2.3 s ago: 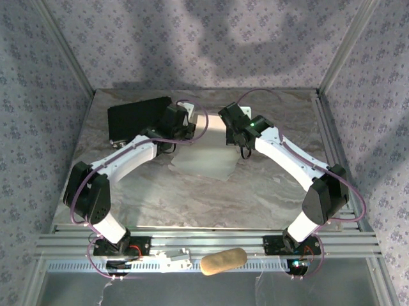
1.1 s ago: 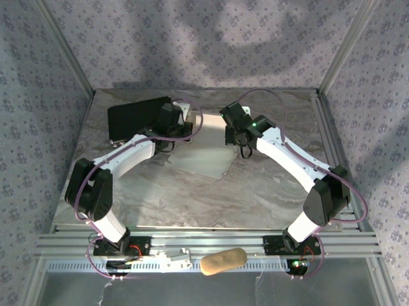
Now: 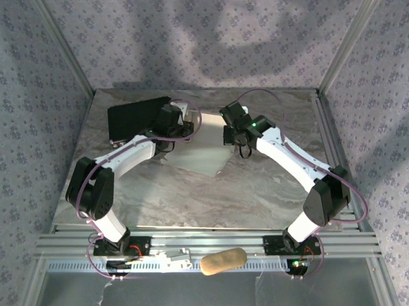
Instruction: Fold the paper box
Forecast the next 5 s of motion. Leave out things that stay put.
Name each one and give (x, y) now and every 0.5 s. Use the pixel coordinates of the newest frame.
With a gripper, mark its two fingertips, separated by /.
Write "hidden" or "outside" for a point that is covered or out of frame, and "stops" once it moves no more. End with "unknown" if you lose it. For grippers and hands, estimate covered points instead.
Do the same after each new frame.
white paper box: (201, 145) (201, 145) (201, 147) (199, 146) (200, 146) (200, 147) (200, 147) (201, 146) (203, 148) (206, 150) (210, 152)
robot's left gripper: (184, 125)/(190, 126) (187, 127)/(187, 127) (184, 128)/(184, 128) (183, 129)/(184, 129) (186, 130)/(188, 130) (183, 129)/(183, 129) (175, 131)/(186, 131) (178, 127)/(191, 128) (181, 129)/(183, 129) (184, 127)/(184, 127) (187, 128)/(187, 128)

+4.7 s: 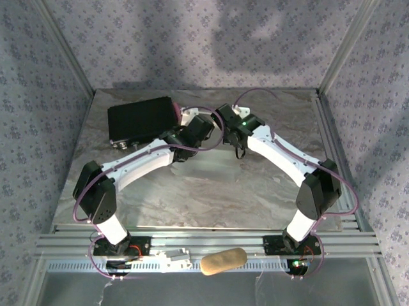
white paper box: (208, 151) (208, 150) (223, 153) (234, 150) (237, 147) (237, 148) (238, 150) (239, 153) (231, 157) (212, 161) (213, 162)
robot's left gripper: (185, 128)/(185, 128) (181, 129)/(191, 129) (178, 129)/(197, 127) (184, 164)/(201, 159) (186, 165)/(204, 160) (207, 154)/(231, 149) (222, 145)/(236, 142) (223, 143)/(225, 143) (218, 138)/(218, 138) (205, 139)/(205, 139) (201, 130)/(207, 143)
robot's right gripper: (239, 136)/(240, 136) (243, 137)/(243, 137) (252, 150)/(252, 151) (261, 168)/(261, 169) (252, 167)/(258, 178) (265, 148)/(273, 155) (270, 153)/(278, 159) (270, 154)/(278, 159) (270, 152)/(277, 157) (261, 151)/(270, 155) (249, 150)/(259, 150)

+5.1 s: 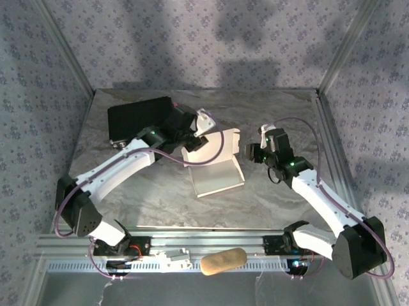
white paper box: (213, 163) (213, 163) (213, 163) (213, 161) (210, 156) (207, 150) (206, 149) (206, 156) (209, 163) (212, 166) (217, 168)
robot's left gripper: (194, 125)/(204, 137) (174, 146)/(185, 152) (177, 154)/(185, 157) (183, 155)/(185, 156) (183, 150)/(183, 150) (184, 140)/(184, 140) (183, 136)/(183, 136) (185, 143)/(185, 143) (186, 150)/(186, 150) (188, 155)/(188, 155) (192, 160)/(192, 160)
robot's right gripper: (249, 148)/(260, 147) (238, 139)/(257, 134) (232, 139)/(243, 134) (232, 140)/(236, 138) (232, 146)/(232, 146) (230, 140)/(231, 140) (227, 137)/(228, 137) (229, 145)/(229, 145) (231, 150)/(231, 150) (234, 153)/(234, 153) (236, 156)/(240, 155)

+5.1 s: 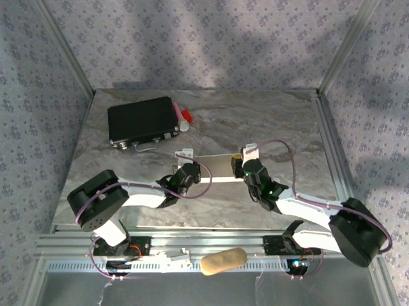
robot's left gripper: (193, 161)/(193, 161) (194, 162)/(194, 162) (194, 163)/(194, 163) (193, 163)/(193, 163) (192, 164)/(194, 164) (186, 167)/(198, 166) (180, 163)/(188, 159) (193, 167)/(198, 164) stops
robot's right gripper: (235, 156)/(242, 155) (238, 164)/(250, 164) (238, 156)/(246, 165) (225, 150)/(227, 159) (226, 158)/(226, 158) (227, 162)/(227, 163) (227, 169)/(227, 169) (229, 171)/(229, 171) (228, 170)/(230, 175) (242, 145)/(251, 154) (235, 156)/(245, 160)

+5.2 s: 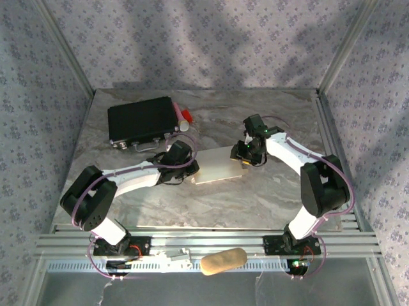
white paper box: (218, 165) (217, 165) (216, 166) (217, 165) (217, 165) (217, 166) (217, 164) (216, 164) (214, 164) (212, 164) (210, 163)
robot's left gripper: (194, 168)/(196, 167) (193, 169)/(196, 167) (189, 170)/(193, 169) (182, 168)/(190, 165) (189, 168)/(196, 166) (193, 167)/(195, 166) (194, 165)/(194, 165) (193, 165)/(193, 165) (191, 164)/(191, 164) (188, 164)/(188, 164) (186, 165)/(186, 165)
robot's right gripper: (233, 158)/(243, 161) (233, 164)/(240, 166) (234, 166)/(237, 167) (234, 166)/(240, 168) (236, 162)/(247, 165) (235, 167)/(242, 169) (236, 166)/(241, 168) (238, 166)/(239, 166) (236, 167)/(237, 167) (234, 159)/(243, 164) (226, 160)/(234, 166)

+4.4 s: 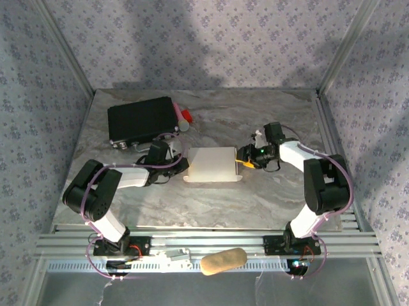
white paper box: (213, 164) (210, 163) (210, 163) (215, 160) (220, 157) (220, 160) (219, 161) (212, 166) (201, 172) stops
robot's left gripper: (188, 164)/(188, 164) (186, 165)/(186, 165) (185, 165)/(186, 164) (174, 162)/(182, 155) (197, 160)/(206, 172) (199, 160)/(203, 171) (201, 164)/(203, 169) (193, 169)/(194, 174) (183, 174)/(184, 179) stops
robot's right gripper: (235, 159)/(243, 163) (228, 161)/(236, 167) (222, 160)/(226, 165) (224, 154)/(226, 159) (230, 154)/(232, 159) (231, 156)/(233, 162) (232, 154)/(236, 164) (249, 137)/(254, 146) (235, 157)/(245, 155) (225, 162)/(234, 158) (225, 160)/(230, 157)

